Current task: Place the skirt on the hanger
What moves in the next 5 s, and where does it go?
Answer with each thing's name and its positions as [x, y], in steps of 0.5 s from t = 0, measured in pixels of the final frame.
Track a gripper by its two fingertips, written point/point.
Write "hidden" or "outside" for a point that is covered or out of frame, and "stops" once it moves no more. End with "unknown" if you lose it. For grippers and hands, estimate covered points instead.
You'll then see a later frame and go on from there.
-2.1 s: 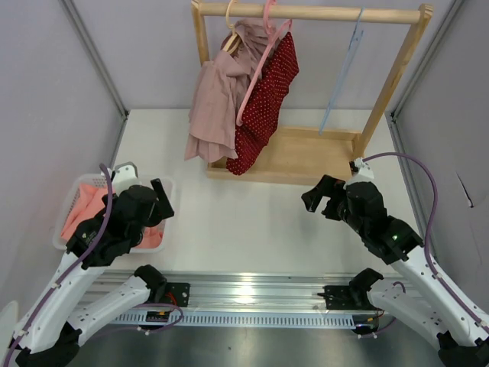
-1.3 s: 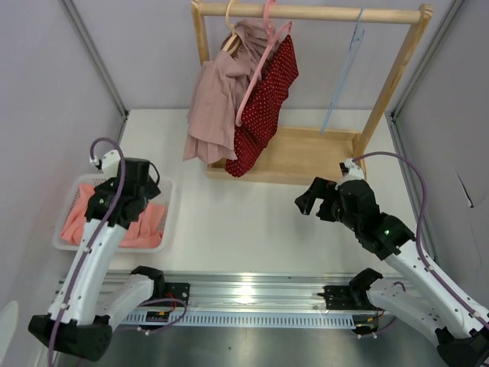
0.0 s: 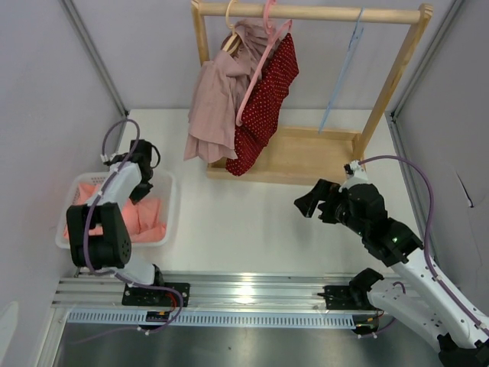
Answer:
salmon pink skirt: [115, 215] [133, 198] [146, 160] [167, 190] [220, 204] [282, 203] [271, 230] [269, 232] stops
robot's left gripper: [135, 202]/[135, 202] [113, 169]/[113, 169] [108, 122]/[108, 122] [168, 149]/[168, 149] [242, 180]/[242, 180] [267, 182]/[267, 182] [244, 249]/[244, 249] [240, 242]/[246, 244] [239, 242]/[252, 247] [241, 250]/[257, 258] [242, 249]/[256, 256]
robot's right gripper: [296, 201]/[318, 204] [289, 201]/[311, 204] [286, 197]/[309, 201] [291, 192]/[314, 195] [294, 192]/[317, 196] [298, 187]/[322, 192] [298, 217]/[317, 223] [300, 230]/[315, 236] [300, 229]/[305, 231] stops

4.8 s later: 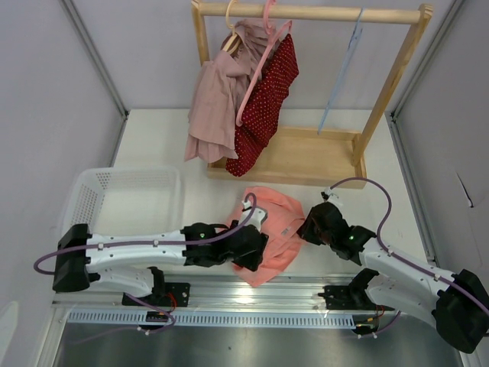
salmon pink skirt: [266, 232] [265, 232] [264, 232] [261, 229] [259, 227] [258, 227] [258, 227] [263, 217] [264, 169] [269, 194] [269, 211]
robot's left gripper: [245, 251]/[261, 259] [242, 250]/[249, 253] [241, 252]/[254, 259] [234, 242]/[234, 242] [218, 237]/[218, 237] [221, 238]/[221, 238] [221, 238]/[221, 238] [229, 207]/[229, 207] [218, 121]/[218, 121] [222, 188]/[222, 188] [226, 234]/[226, 234]
robot's right gripper: [298, 231]/[301, 232] [299, 231]/[302, 232] [299, 231]/[302, 232] [299, 228]/[304, 230] [299, 229]/[307, 232] [287, 242]/[294, 243] [290, 240]/[297, 241] [298, 214]/[298, 214] [336, 130]/[336, 130] [319, 193]/[319, 193] [303, 243]/[303, 243]

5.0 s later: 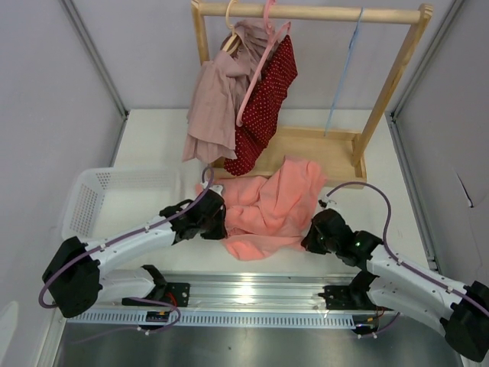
light blue wire hanger: [345, 71] [345, 72] [345, 72] [345, 72] [344, 72] [344, 72] [345, 72] [344, 69] [341, 63] [334, 65] [314, 96]
robot's left gripper: [226, 235]/[226, 235] [230, 230]/[237, 231] [233, 216]/[245, 219] [254, 167]/[270, 176] [315, 86]/[347, 97] [322, 89]/[354, 101] [328, 95]/[345, 101] [337, 89]/[337, 89] [333, 84]/[333, 84] [327, 82]/[327, 82] [299, 114]/[299, 114]
robot's right gripper: [303, 243]/[303, 243] [288, 234]/[303, 235] [289, 217]/[308, 219] [318, 190]/[331, 195] [328, 192]/[336, 195] [330, 199]/[337, 202] [331, 204]/[336, 206] [331, 206]/[335, 207] stops

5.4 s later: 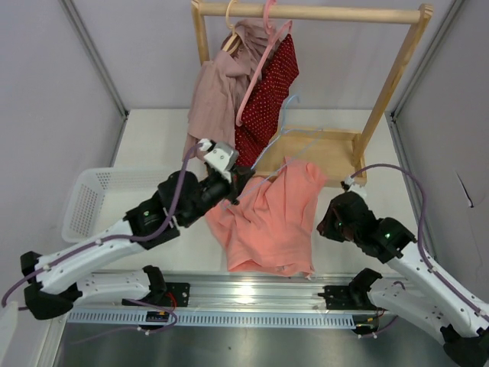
light blue wire hanger: [274, 157] [240, 213] [241, 237] [235, 235] [229, 232] [239, 230] [249, 231] [258, 232] [264, 235] [262, 234] [262, 231]
robot's left gripper: [254, 171]/[254, 171] [217, 219]/[217, 219] [216, 241]/[216, 241] [218, 242]/[218, 242] [206, 232]/[206, 232] [216, 231]/[216, 231] [225, 233]/[225, 233] [231, 234]/[231, 234] [238, 235]/[238, 235] [235, 232]/[235, 232] [234, 232]/[234, 232]
robot's right gripper: [318, 227]/[322, 228] [297, 260]/[310, 261] [296, 244]/[302, 245] [291, 219]/[300, 220] [297, 220]/[310, 222] [292, 218]/[303, 220] [292, 218]/[300, 219] [314, 243]/[321, 246] [319, 254]/[326, 257] [315, 254]/[321, 256] [316, 250]/[316, 250]

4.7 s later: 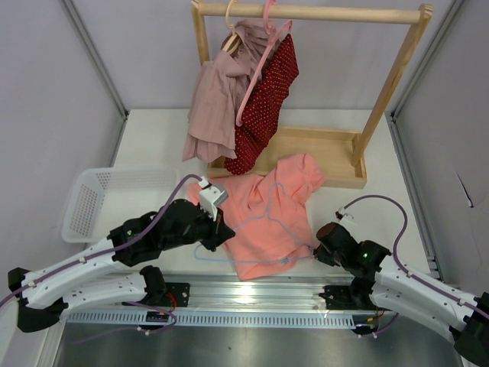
light blue wire hanger: [261, 233] [262, 229] [266, 232] [266, 233] [266, 231] [262, 233] [261, 226] [263, 223] [264, 227] [265, 233] [267, 237]
robot's left gripper: [234, 233]/[234, 233] [237, 230]/[237, 230] [241, 234]/[241, 234] [240, 237]/[240, 237] [239, 232]/[239, 232] [233, 236]/[233, 236] [234, 230]/[234, 230] [236, 228]/[236, 228] [234, 236]/[234, 236] [235, 240]/[235, 240] [239, 241]/[239, 241]
robot's right gripper: [315, 253]/[316, 253] [316, 248]/[316, 248] [320, 242]/[320, 242] [318, 241]/[318, 241] [318, 239]/[318, 239] [318, 239]/[318, 239] [320, 237]/[320, 237] [320, 235]/[320, 235] [317, 236]/[317, 236] [321, 242]/[321, 242] [322, 242]/[322, 242]

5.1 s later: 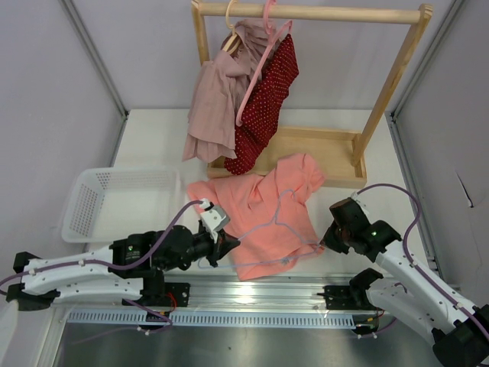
light blue wire hanger: [267, 238] [267, 235] [269, 234] [272, 234] [275, 233] [280, 234] [286, 238] [291, 247] [294, 249] stops
robot's left gripper: [240, 241]/[240, 241] [240, 238]/[240, 238] [241, 238]/[241, 238] [243, 235]/[243, 235] [249, 236]/[249, 236] [255, 240]/[255, 240] [264, 243]/[264, 243] [266, 253]/[266, 253] [266, 258]/[266, 258] stops
robot's right gripper: [322, 242]/[322, 242] [322, 242]/[322, 242] [322, 242]/[322, 242] [320, 241]/[320, 241] [320, 242]/[320, 242] [320, 242]/[320, 242] [322, 242]/[322, 242] [321, 243]/[327, 246] [302, 225]/[316, 230] [292, 222]/[304, 224] [299, 226]/[300, 226]

